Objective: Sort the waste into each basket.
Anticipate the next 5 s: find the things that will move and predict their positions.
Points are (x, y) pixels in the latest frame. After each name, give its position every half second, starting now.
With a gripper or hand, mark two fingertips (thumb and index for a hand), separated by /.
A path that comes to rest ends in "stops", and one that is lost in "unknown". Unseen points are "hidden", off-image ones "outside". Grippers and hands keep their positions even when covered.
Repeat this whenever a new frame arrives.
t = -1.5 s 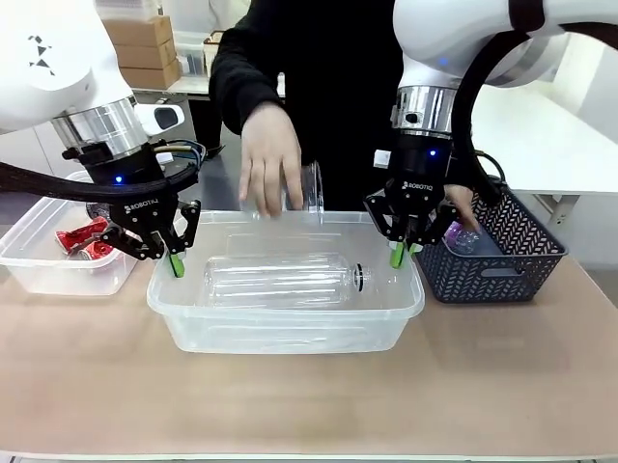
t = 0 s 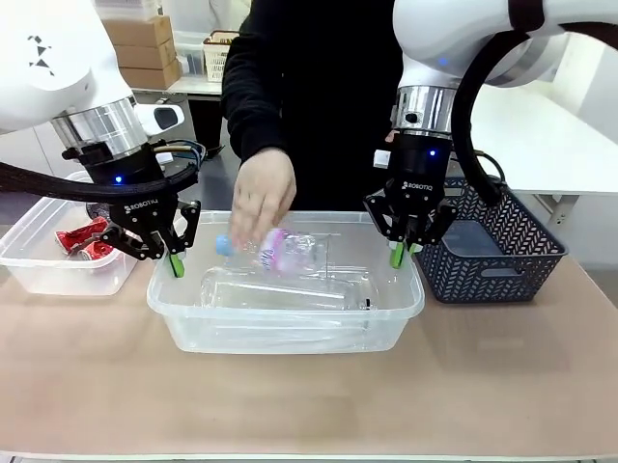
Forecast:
clear plastic bin: (286, 281) (286, 281) (284, 279) (280, 270) (272, 238) (267, 219) stops
clear bottle with black neck ring: (286, 293) (285, 299) (283, 299) (279, 289) (270, 256) (265, 235) (265, 235) (266, 235) (268, 232) stops
water bottle with blue cap and pink label: (270, 251) (255, 260) (247, 262) (244, 253) (240, 217) (238, 195) (239, 196) (240, 196) (242, 197) stops
clear plastic cup: (292, 256) (295, 260) (295, 260) (293, 252) (290, 223) (288, 205) (288, 206) (290, 207) (293, 207) stops
hand on the left: (276, 226)/(254, 244) (251, 179)/(252, 197) (227, 160)/(233, 190) (209, 160)/(208, 205) (211, 162)/(202, 201) (212, 164)/(198, 198) (214, 165)/(198, 199) (213, 166)/(200, 199) (210, 167)/(203, 200) (207, 168)/(206, 201) (204, 170)/(206, 202)
hand on the right: (386, 139)/(398, 152) (357, 139)/(359, 150) (352, 147)/(346, 175) (356, 159)/(348, 209) (340, 165)/(337, 210) (330, 168)/(331, 211) (331, 169)/(332, 211) (332, 169)/(333, 212) (334, 170)/(335, 213) stops
robot's left gripper: (180, 275)/(177, 275) (180, 275)/(177, 275) (180, 275)/(177, 275) (177, 251)/(174, 252) (186, 215)/(184, 215) (184, 210)/(182, 211) (184, 212)/(182, 212) (201, 199)/(164, 209) (196, 164)/(155, 179) (198, 154)/(158, 176) (198, 150)/(157, 172)
robot's right gripper: (400, 266)/(396, 266) (400, 266)/(396, 266) (400, 266)/(396, 266) (385, 246)/(382, 245) (359, 207)/(356, 206) (361, 209)/(358, 208) (360, 209)/(357, 208) (376, 186)/(342, 177) (383, 166)/(350, 151) (384, 177)/(346, 159) (383, 174)/(346, 156)

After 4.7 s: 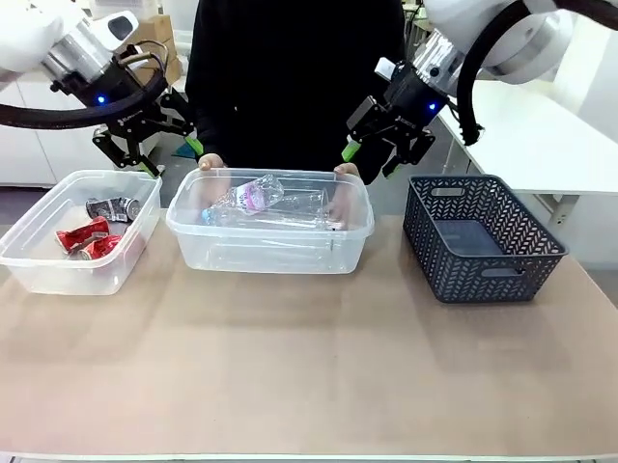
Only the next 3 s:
clear plastic bin: (270, 221) (269, 222) (258, 214) (246, 203) (215, 212) (197, 229) (195, 231)
clear bottle with black neck ring: (271, 230) (271, 230) (250, 219) (224, 204) (196, 210) (183, 225) (182, 227)
water bottle with blue cap and pink label: (245, 199) (244, 200) (245, 196) (245, 190) (234, 203) (222, 221) (220, 223)
clear plastic cup: (296, 208) (296, 209) (274, 206) (247, 203) (217, 222) (204, 239) (203, 240)
hand on the left: (206, 169)/(207, 202) (203, 170)/(205, 202) (213, 163)/(212, 193) (226, 153)/(221, 182) (232, 159)/(226, 184) (223, 187)/(216, 201) outside
hand on the right: (336, 171)/(338, 214) (334, 172)/(337, 216) (319, 177)/(322, 222) (299, 183)/(302, 228) (261, 210)/(262, 244) (301, 182)/(295, 197) (366, 192)/(363, 203)
robot's left gripper: (198, 152)/(158, 173) (201, 147)/(161, 171) (100, 92)/(88, 147) outside outside/(9, 135) outside/(4, 135) outside/(4, 136)
robot's right gripper: (383, 175)/(346, 157) (384, 173)/(347, 154) (514, 112)/(512, 39) (562, 136)/(576, 70) stops

